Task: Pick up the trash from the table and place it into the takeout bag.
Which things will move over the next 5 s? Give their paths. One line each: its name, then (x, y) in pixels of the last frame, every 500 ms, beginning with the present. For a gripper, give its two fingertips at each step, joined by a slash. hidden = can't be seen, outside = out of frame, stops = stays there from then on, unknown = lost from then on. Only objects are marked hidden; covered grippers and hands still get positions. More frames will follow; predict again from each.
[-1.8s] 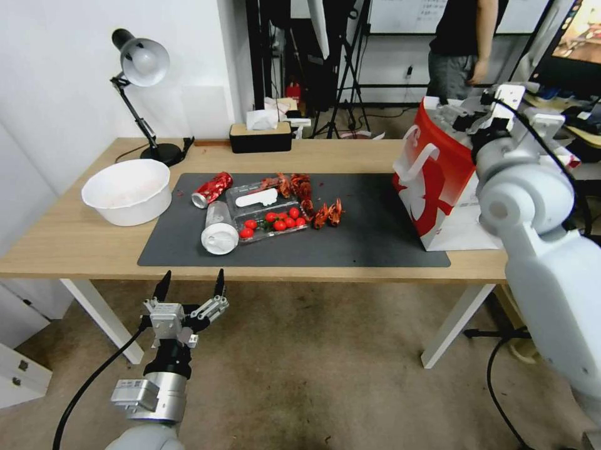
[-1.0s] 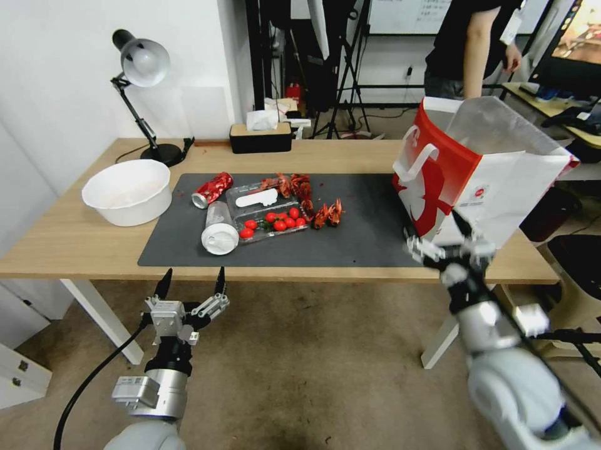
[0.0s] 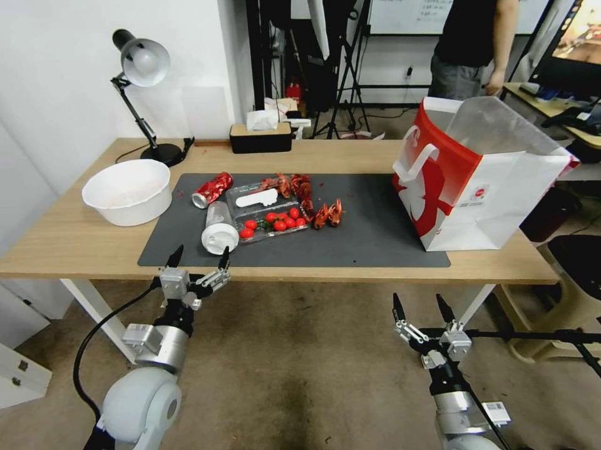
clear plastic cup with white lid: (220, 227) (220, 227) (220, 227) (217, 226) (216, 214) (246, 167) (325, 124) (421, 103) (459, 95) (481, 100) (490, 105)
robot's left gripper: (181, 248)/(225, 249) (205, 233)/(247, 235) (199, 224)/(240, 224) (204, 235)/(239, 234) (203, 225)/(232, 223) (233, 175)/(262, 181) (319, 126)/(346, 143) (412, 105)/(439, 128) (445, 97)/(468, 125) (466, 98)/(481, 131) (479, 98)/(485, 135)
robot's right gripper: (439, 293)/(398, 292) (438, 297)/(395, 296) (441, 301)/(398, 301) (442, 303)/(398, 302) (438, 304)/(394, 304) (438, 304)/(394, 304) (440, 303)/(396, 303) (443, 303)/(397, 303) (436, 302)/(390, 304) stops

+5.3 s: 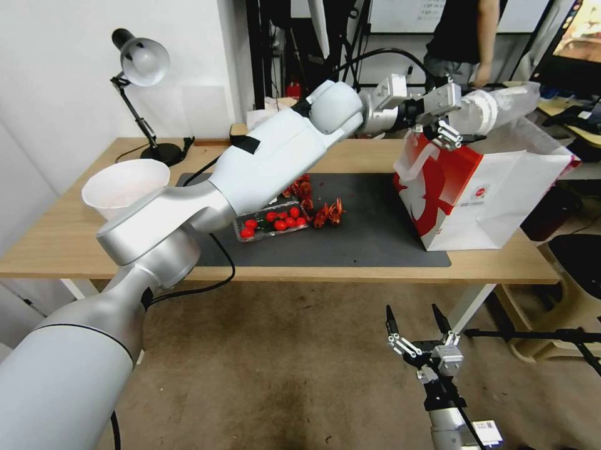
robot's left gripper: (479, 91)/(485, 136) (454, 82)/(467, 129) (372, 93)/(401, 122) (311, 105)/(348, 120) (253, 156)/(291, 163) (193, 192)/(234, 191) (182, 204)/(222, 200) (193, 190)/(229, 189) (193, 184)/(228, 184) (193, 182)/(227, 183) (196, 195)/(221, 193)
robot's right gripper: (435, 304)/(390, 306) (432, 304)/(388, 305) (430, 305)/(386, 307) (428, 307)/(385, 308) (430, 310)/(386, 311) (423, 309)/(379, 312) (417, 310)/(374, 313) (416, 313)/(373, 316) stops

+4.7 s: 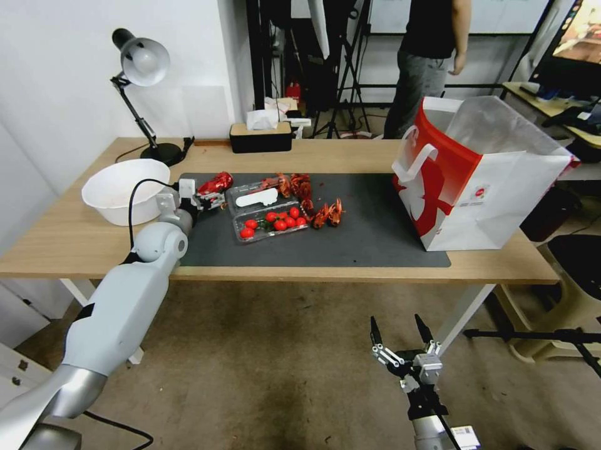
crushed red soda can: (212, 189) (211, 188) (255, 144) (299, 99) (407, 89) (462, 88) hidden hidden hidden hidden hidden
robot's left gripper: (191, 185)/(224, 185) (197, 195)/(215, 194) (199, 184)/(216, 182) (264, 115)/(281, 119) (304, 100)/(321, 107) (420, 85)/(439, 101) (449, 81)/(456, 107) (436, 71)/(453, 119) (360, 90)/(391, 122) (268, 131)/(307, 145) (203, 176)/(245, 186)

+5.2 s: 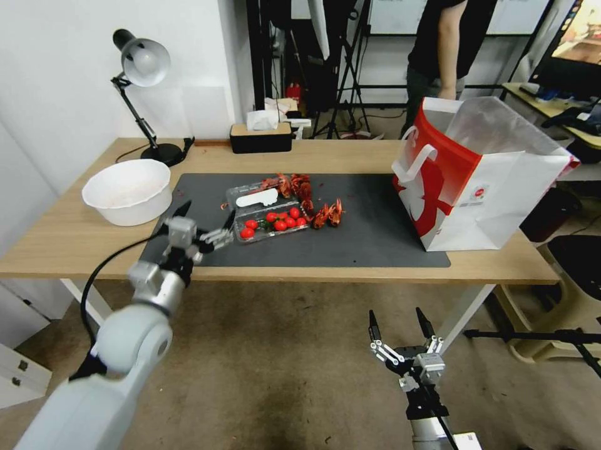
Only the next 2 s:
robot's left gripper: (193, 201)/(235, 210) (177, 259)/(221, 267) (180, 278)/(223, 284) stops
robot's right gripper: (418, 308)/(373, 311) (420, 305)/(374, 306) (438, 290)/(392, 288) (444, 280)/(398, 278) (443, 280)/(397, 278)

